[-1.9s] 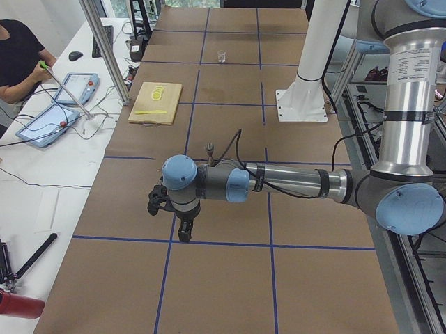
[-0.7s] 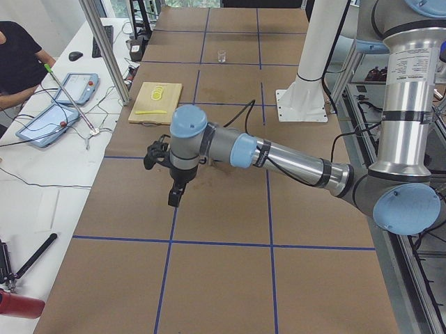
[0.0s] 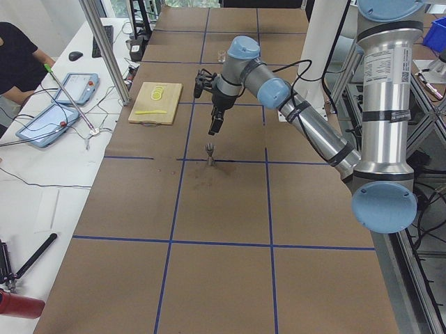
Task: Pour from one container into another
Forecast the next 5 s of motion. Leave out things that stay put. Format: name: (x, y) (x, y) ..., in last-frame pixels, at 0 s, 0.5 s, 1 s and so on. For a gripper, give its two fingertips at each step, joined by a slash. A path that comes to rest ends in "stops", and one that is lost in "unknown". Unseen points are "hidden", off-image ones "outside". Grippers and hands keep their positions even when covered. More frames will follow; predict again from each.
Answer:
robot's left gripper: (212, 134)/(214, 116) (236, 128)/(233, 113) (248, 139)/(242, 125) (235, 156)/(230, 140) (225, 169)/(224, 152) (224, 166)/(224, 150) (223, 164)/(224, 148) (223, 164)/(223, 149) (220, 159)/(221, 145) (218, 159)/(219, 146) (216, 162)/(217, 149)
robot's right gripper: (220, 6)/(221, 2) (220, 6)/(221, 2) (220, 5)/(220, 1) (219, 6)/(220, 2) (219, 6)/(219, 3) (219, 6)/(219, 3) (219, 7)/(220, 3) (223, 13)/(224, 8) (225, 26)/(226, 20) (227, 30)/(228, 25) (229, 37)/(229, 30)

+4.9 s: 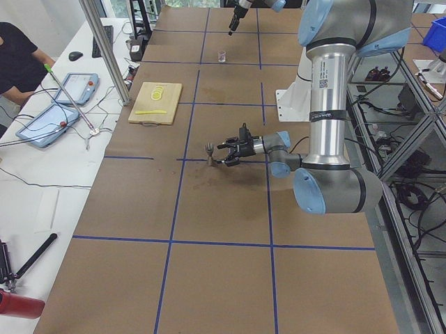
steel jigger: (210, 154) (210, 154) (210, 154) (210, 154) (210, 154) (209, 151) (207, 145) (206, 139) (205, 137) (204, 137) (204, 133)
robot's left gripper: (217, 161)/(218, 148) (212, 161)/(213, 148) (207, 159)/(207, 148) (205, 158)/(206, 148) (205, 158)/(205, 149) (205, 159)/(205, 152) (204, 155)/(204, 152) (201, 145)/(201, 142) (199, 141)/(199, 138) stops
robot's right gripper: (228, 35)/(229, 29) (229, 37)/(229, 31) (229, 38)/(229, 31) (230, 40)/(230, 33) (231, 40)/(230, 33) (231, 40)/(231, 33) (231, 41)/(231, 34) (232, 44)/(231, 36) (231, 48)/(231, 40) (227, 56)/(227, 48) (224, 60)/(224, 51)

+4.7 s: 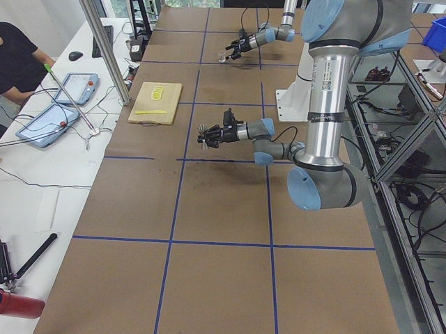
steel jigger: (203, 137) (204, 130) (205, 123) (206, 111) (207, 107) (208, 105) (208, 105) (208, 104) (210, 100) (218, 91) (223, 85)
small clear glass cup: (222, 56) (222, 56) (222, 56) (222, 56) (222, 56) (222, 56) (222, 56) (220, 54) (218, 50) (216, 47) (216, 45)
robot's left gripper: (198, 141)/(198, 138) (199, 140)/(200, 137) (200, 128)/(201, 126) (201, 116)/(202, 113) (203, 108)/(205, 106) (203, 108)/(205, 106) (203, 108)/(205, 106) (204, 108)/(205, 106) (204, 104)/(205, 102) (208, 96)/(210, 94) (222, 86)/(225, 83)
robot's right gripper: (225, 59)/(225, 50) (224, 60)/(224, 51) (223, 59)/(223, 50) (222, 59)/(223, 51) (220, 63)/(221, 54) (219, 62)/(220, 55) (218, 62)/(219, 55) (217, 60)/(217, 56) (213, 56)/(213, 51) (211, 52)/(210, 47) (213, 50)/(210, 45)

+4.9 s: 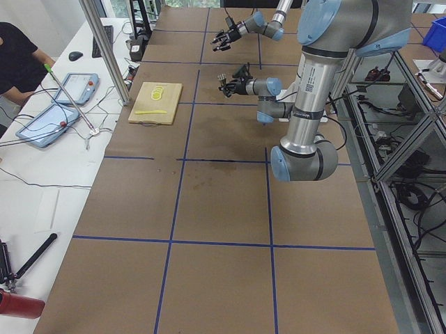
small clear glass cup: (215, 45) (217, 45) (219, 45) (220, 46) (219, 48) (219, 50) stops
robot's left gripper: (219, 89)/(221, 87) (227, 81)/(230, 79) (226, 82)/(229, 80) (221, 84)/(224, 83) (219, 82)/(222, 81) stops
robot's right gripper: (212, 51)/(210, 45) (216, 50)/(212, 44) (218, 52)/(214, 46) (218, 53)/(212, 46) (217, 55)/(211, 48) (217, 57)/(211, 50) (216, 59)/(210, 52) (216, 61)/(210, 54) (215, 60)/(209, 53) (214, 59)/(208, 51) (213, 57)/(207, 50)

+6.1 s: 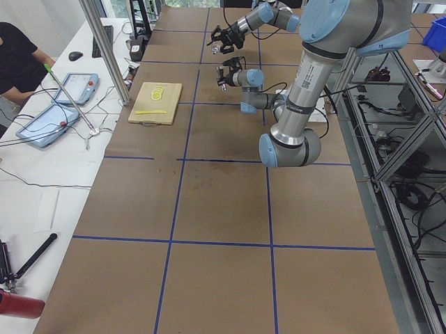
steel jigger: (222, 79) (221, 77) (221, 76) (220, 76) (206, 88) (191, 100) (189, 117) (193, 135) (199, 144) (206, 150) (211, 154)
robot's left gripper: (218, 81)/(221, 80) (217, 80)/(220, 79) (217, 78)/(220, 77) (214, 77)/(217, 75) (202, 80)/(204, 78) (184, 105)/(186, 102) (182, 126)/(184, 123) (185, 140)/(186, 137) (198, 152)/(199, 148) (204, 156)/(205, 153) (204, 157)/(205, 154)

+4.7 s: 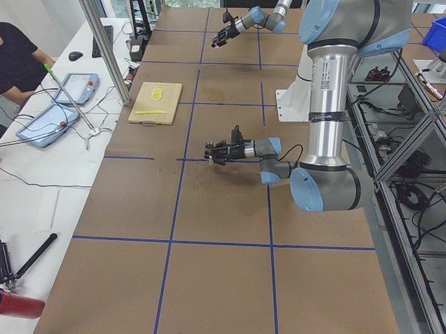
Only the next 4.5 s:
small clear glass cup: (215, 42) (215, 43) (215, 43) (215, 44) (216, 45) (217, 47) (220, 50) (222, 53) (224, 56) (225, 58)
robot's left gripper: (204, 157)/(205, 154) (205, 158)/(205, 155) (207, 159)/(207, 156) (208, 159)/(209, 155) (209, 160)/(210, 154) (210, 164)/(213, 150) (212, 164)/(216, 151) (216, 160)/(221, 146) (217, 160)/(223, 147) (220, 162)/(226, 148)
robot's right gripper: (211, 47)/(211, 43) (211, 49)/(211, 44) (211, 49)/(211, 44) (211, 48)/(211, 44) (212, 50)/(212, 45) (212, 51)/(213, 46) (215, 55)/(215, 50) (217, 58)/(218, 53) (219, 60)/(220, 56) (220, 62)/(221, 57)

